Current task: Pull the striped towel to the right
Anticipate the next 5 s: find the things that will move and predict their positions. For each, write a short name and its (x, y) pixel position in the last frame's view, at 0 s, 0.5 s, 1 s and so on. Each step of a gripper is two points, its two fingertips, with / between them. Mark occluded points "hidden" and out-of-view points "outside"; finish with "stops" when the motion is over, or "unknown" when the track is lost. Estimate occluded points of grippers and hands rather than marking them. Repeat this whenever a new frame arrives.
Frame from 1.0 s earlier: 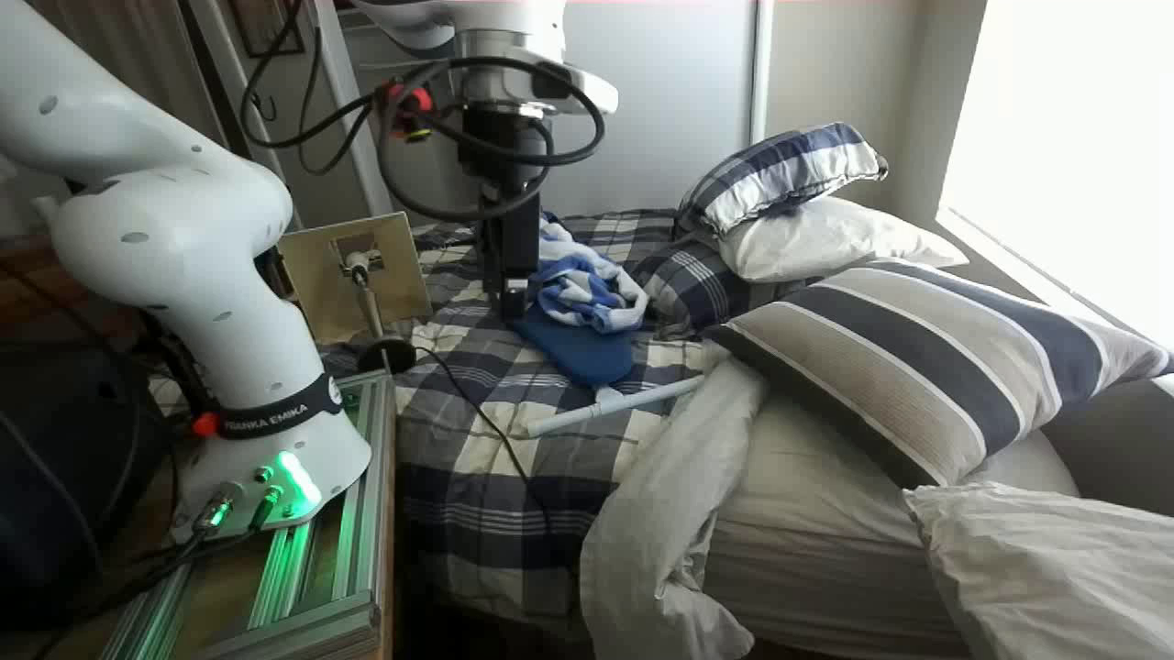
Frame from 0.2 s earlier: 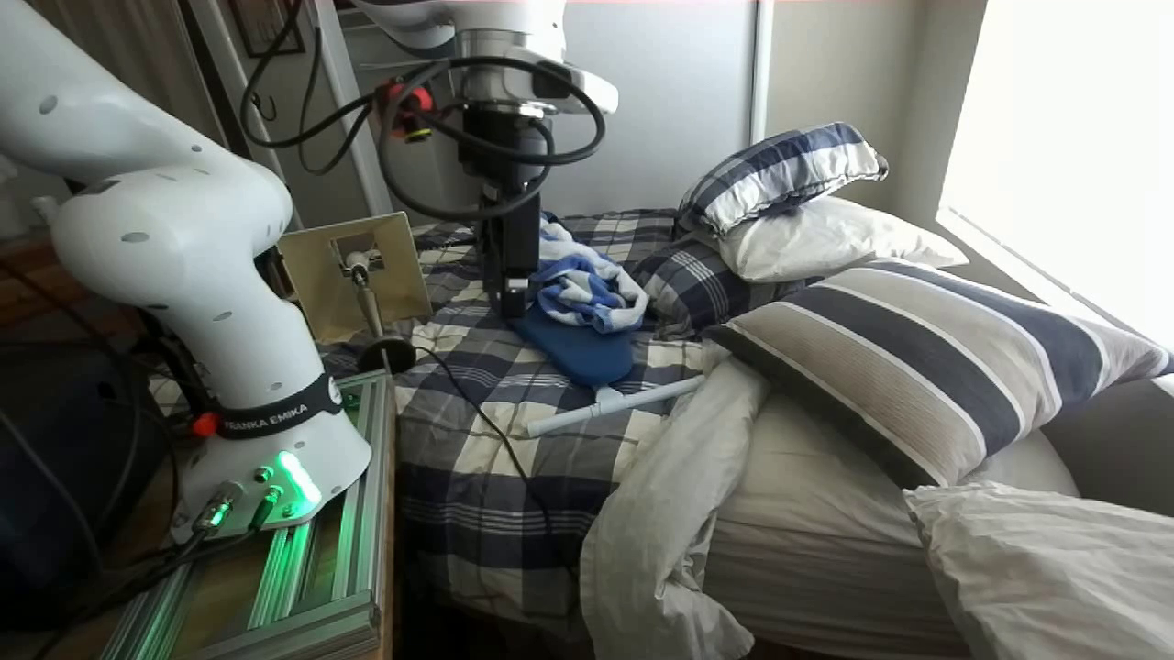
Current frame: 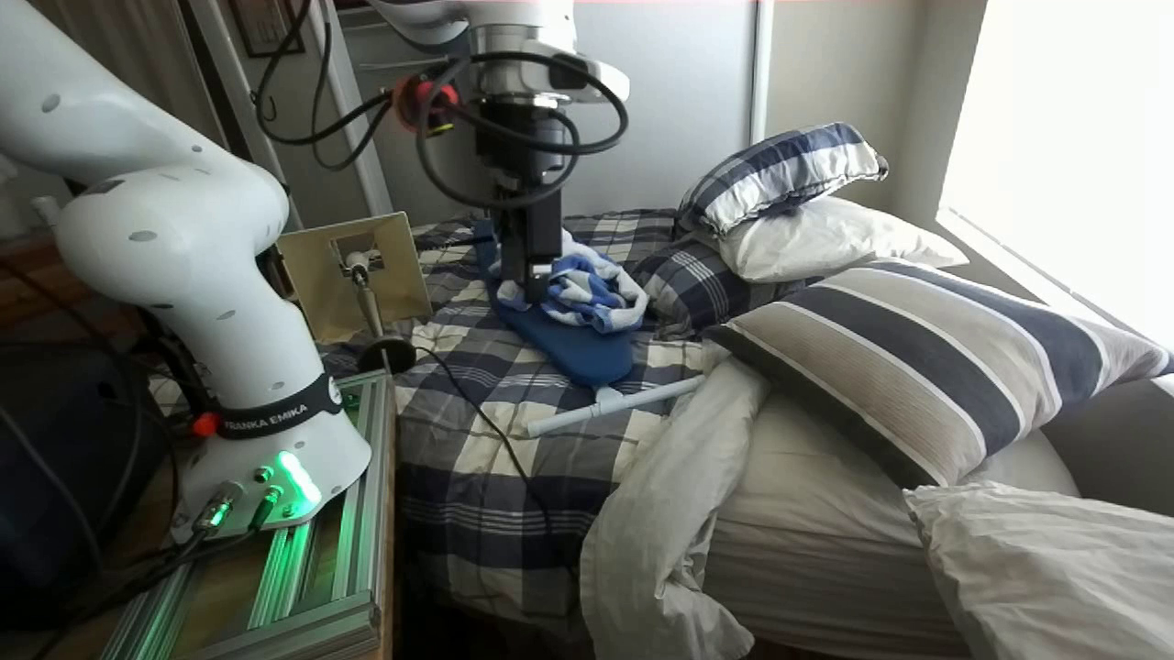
gripper: (536, 302)/(515, 282) (595, 255)/(564, 238) (608, 255)/(581, 244) (608, 257)/(582, 245) (609, 263)/(582, 250) (611, 275)/(586, 263) (620, 293)/(601, 278) (623, 291)/(604, 275) (628, 310)/(611, 286) (615, 333)/(600, 304) (610, 328)/(602, 312)

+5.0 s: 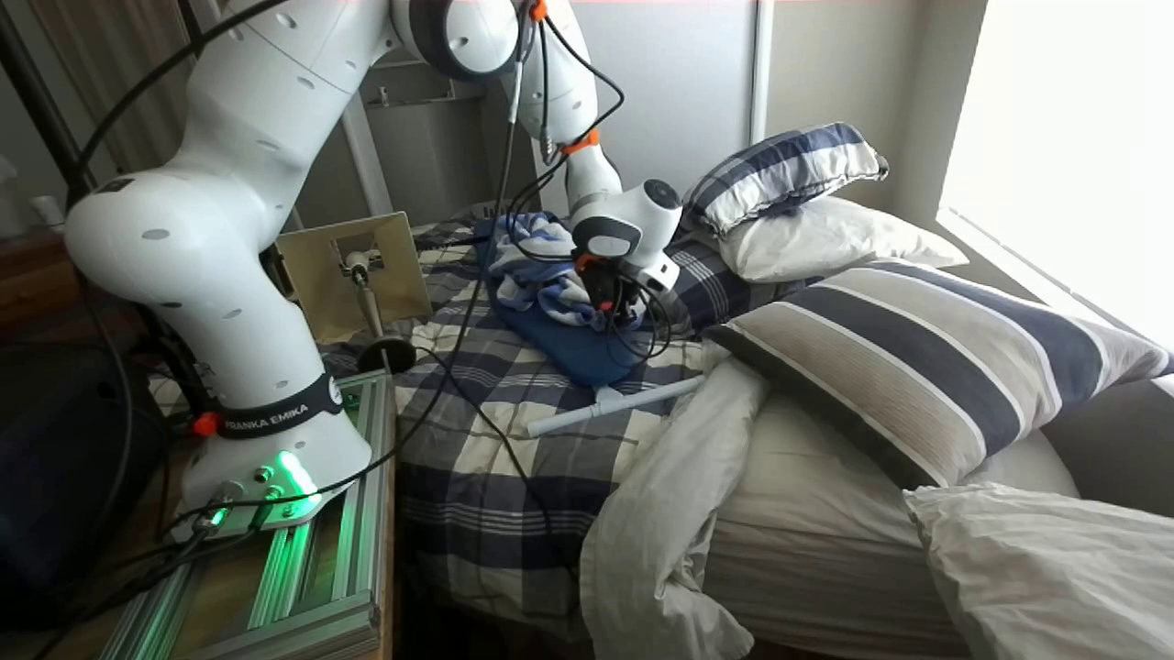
blue and white striped towel: (561, 277) (561, 277) (560, 275) (562, 279) (565, 283) (570, 289) (586, 315) (602, 340) (607, 348) stops
gripper: (610, 328)/(602, 312) (596, 316)/(595, 313) (576, 301)/(575, 299) (560, 290)/(561, 288) (565, 295)/(565, 294) (635, 343)/(636, 341) (686, 395)/(688, 393) (676, 399)/(697, 390) (603, 319)/(637, 309) (589, 269)/(609, 257) (565, 266)/(575, 252)

